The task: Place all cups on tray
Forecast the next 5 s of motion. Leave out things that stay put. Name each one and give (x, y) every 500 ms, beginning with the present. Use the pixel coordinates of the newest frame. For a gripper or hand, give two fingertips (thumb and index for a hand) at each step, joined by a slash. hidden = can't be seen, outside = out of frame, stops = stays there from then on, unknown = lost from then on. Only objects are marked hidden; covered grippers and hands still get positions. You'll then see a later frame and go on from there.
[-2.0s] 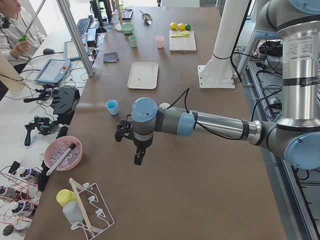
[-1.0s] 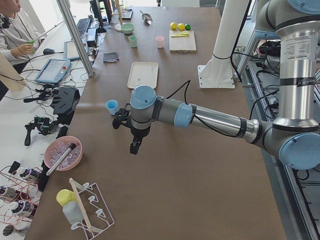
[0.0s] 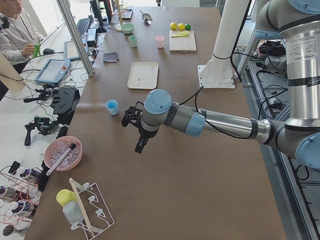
pink cup: (160, 42) (160, 42) (160, 42) (160, 42) (160, 42) (158, 42) (153, 46) (148, 54) (145, 59) (145, 62) (145, 64)
human hand on the left: (33, 44)/(35, 47) (33, 48)/(35, 50) outside outside outside (10, 5)/(10, 2) (11, 5)/(10, 2) (11, 6)/(10, 2) (10, 6)/(10, 3) (8, 6)/(10, 3) (7, 6)/(9, 1)
robot's left gripper: (139, 150)/(147, 134) (141, 147)/(148, 131) (138, 146)/(144, 130) (137, 146)/(143, 130) (136, 142)/(141, 127) (134, 129)/(138, 114) (142, 113)/(144, 101) (154, 111)/(157, 101) (160, 116)/(162, 106) (163, 118)/(165, 109) (164, 113)/(165, 111)
robot's right gripper: (158, 8)/(157, 4) (157, 16)/(155, 13) (156, 32)/(156, 29) (158, 39)/(158, 36) (159, 41)/(159, 39) (158, 40)/(158, 40) (150, 43)/(150, 43) (147, 53)/(147, 53) (146, 57)/(146, 57) stops

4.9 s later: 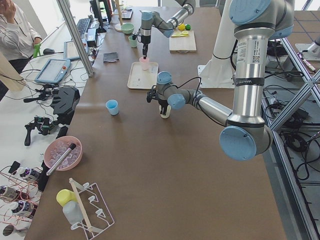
pale yellow cup: (165, 110) (155, 97) (145, 84) (139, 77) hidden hidden hidden hidden hidden (142, 77) (142, 77)
green cup: (133, 41) (133, 41) (133, 41) (133, 41) (133, 41) (134, 41) (134, 42) (134, 48) (135, 54) (135, 59) (136, 62)
robot's left gripper: (164, 115)/(165, 111) (156, 98)/(156, 98) (141, 84)/(141, 84) (138, 80)/(138, 80) (141, 78)/(141, 77) (138, 84)/(140, 76) (122, 105)/(127, 95) (114, 113)/(118, 103) (110, 112)/(114, 103) (109, 114)/(112, 105) (110, 112)/(111, 109)
robot's right gripper: (144, 60)/(145, 58) (139, 49)/(141, 46) (135, 36)/(136, 33) (135, 37)/(136, 33) (135, 38)/(136, 34) (135, 39)/(136, 37) (133, 39)/(133, 38) (130, 43)/(130, 43) (134, 53)/(134, 52) (136, 55)/(136, 55) (137, 57)/(137, 57)

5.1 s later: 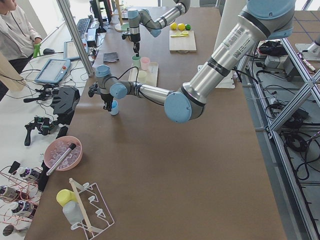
blue cup: (113, 107) (114, 96) (121, 90) (128, 84) (133, 80) (133, 81) hidden hidden hidden hidden hidden
robot's left gripper: (110, 112)/(111, 109) (112, 101)/(112, 100) (124, 81)/(124, 81) (132, 82)/(132, 81) (130, 83)/(130, 77) (123, 94)/(127, 84) (119, 118)/(127, 107) (127, 134)/(135, 121) (130, 138)/(137, 124) stops
robot's right gripper: (137, 57)/(138, 57) (135, 57)/(136, 54) (131, 48)/(133, 45) (131, 47)/(133, 43) (132, 44)/(134, 41) (134, 30)/(135, 27) (141, 18)/(141, 15) (147, 13)/(147, 9) stops

